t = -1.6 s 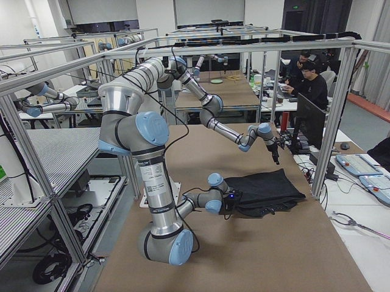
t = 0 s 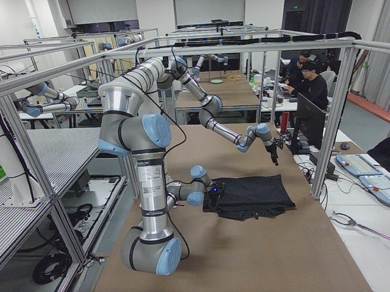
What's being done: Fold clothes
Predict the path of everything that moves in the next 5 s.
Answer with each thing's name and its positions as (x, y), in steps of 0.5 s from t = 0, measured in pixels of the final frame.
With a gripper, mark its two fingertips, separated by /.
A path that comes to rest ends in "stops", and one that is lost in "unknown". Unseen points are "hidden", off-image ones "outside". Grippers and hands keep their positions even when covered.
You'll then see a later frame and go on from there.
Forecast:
left gripper: (214, 209)/(213, 210) (218, 205)/(216, 206) (222, 201)/(220, 203) (225, 200)/(222, 202) (224, 201)/(222, 203) (222, 202)/(219, 204) (220, 202)/(218, 203) (219, 202)/(217, 203) (218, 201)/(216, 203) (218, 202)/(215, 203) (223, 202)/(220, 203)

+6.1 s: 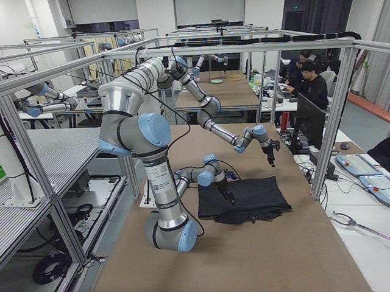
left gripper: (235, 202)/(232, 204) (239, 206)/(236, 207) (246, 212)/(241, 214) (252, 214)/(247, 216) (258, 208)/(255, 210) (264, 210)/(260, 211) (268, 215)/(264, 216) (282, 217)/(278, 219) (284, 216)/(282, 217) (280, 212)/(277, 214) (276, 208)/(273, 210)
right gripper: (272, 167)/(275, 167) (272, 167)/(274, 167) (272, 167)/(274, 167) (272, 167)/(274, 167) (272, 167)/(274, 167) (272, 167)/(274, 167) (272, 167)/(274, 167) (270, 166)/(272, 165) (262, 167)/(264, 167) (249, 172)/(252, 171) (237, 176)/(240, 175)

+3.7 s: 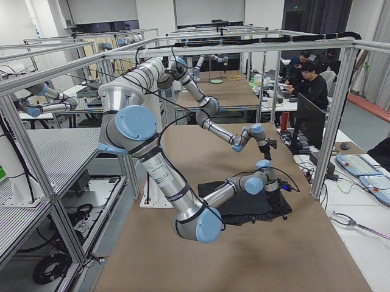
left gripper: (287, 218)/(284, 220) (283, 214)/(280, 216) (278, 210)/(276, 212) (274, 207)/(272, 208) (274, 207)/(271, 209) (274, 207)/(272, 209) (267, 204)/(264, 206) (260, 201)/(256, 203) (251, 199)/(247, 200) (241, 196)/(236, 198) (231, 194)/(224, 195)
right gripper: (269, 165)/(271, 164) (257, 169)/(259, 169) (244, 173)/(247, 173) (232, 178)/(235, 177) (231, 178)/(234, 177) (232, 178)/(235, 177) (231, 173)/(235, 172) (231, 168)/(235, 167) (227, 166)/(231, 165) (216, 169)/(219, 168) (205, 173)/(208, 172)

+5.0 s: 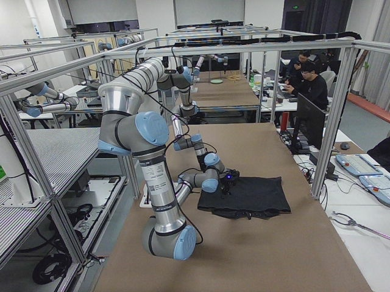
black garment: (244, 197) (244, 197) (244, 197) (244, 197) (244, 197) (244, 197) (244, 197) (244, 197) (244, 197) (243, 197) (235, 197)
left gripper: (230, 194)/(224, 195) (230, 195)/(223, 196) (229, 196)/(222, 197) (229, 197)/(222, 198) (227, 200)/(220, 201) (224, 204)/(217, 204) (214, 211)/(207, 210) (209, 213)/(203, 212) (207, 211)/(203, 211) (205, 208)/(202, 208) (195, 198)/(193, 199)
right gripper: (204, 173)/(207, 172) (204, 174)/(207, 172) (204, 174)/(207, 173) (204, 174)/(207, 173) (204, 174)/(207, 173) (204, 175)/(207, 174) (206, 175)/(209, 174) (207, 176)/(209, 175) (207, 176)/(209, 175) (206, 175)/(208, 174) (198, 166)/(201, 166)

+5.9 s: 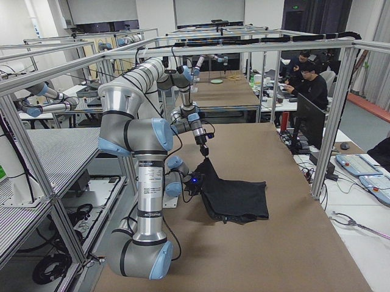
black garment: (232, 195) (237, 196) (242, 197) (247, 199) (253, 202) (253, 203) (253, 203) (253, 203) (253, 203) (252, 204) (253, 206)
left gripper: (198, 192)/(196, 193) (216, 196)/(214, 198) (235, 201)/(232, 202) (251, 205)/(247, 206) (265, 209)/(256, 210) (261, 209)/(252, 209) (256, 208)/(247, 208) (255, 208)/(246, 208) (257, 208)/(249, 210) (265, 212)/(261, 214) (273, 215)/(270, 216)
right gripper: (205, 158)/(208, 157) (222, 161)/(224, 160) (238, 164)/(241, 163) (252, 168)/(255, 167) (263, 171)/(265, 170) (265, 168)/(267, 167) (266, 165)/(269, 164) stops

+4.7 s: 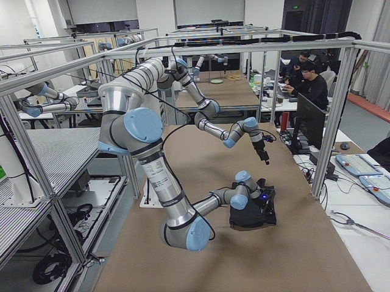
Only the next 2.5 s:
left gripper: (267, 214)/(264, 215) (276, 216)/(273, 217) (292, 230)/(285, 231) (313, 255)/(300, 255) (334, 279)/(315, 279) (345, 291)/(323, 291)
right gripper: (266, 165)/(269, 164) (266, 165)/(269, 164) (264, 156)/(267, 155) (261, 138)/(264, 137) (258, 121)/(260, 120) (256, 112)/(258, 111)

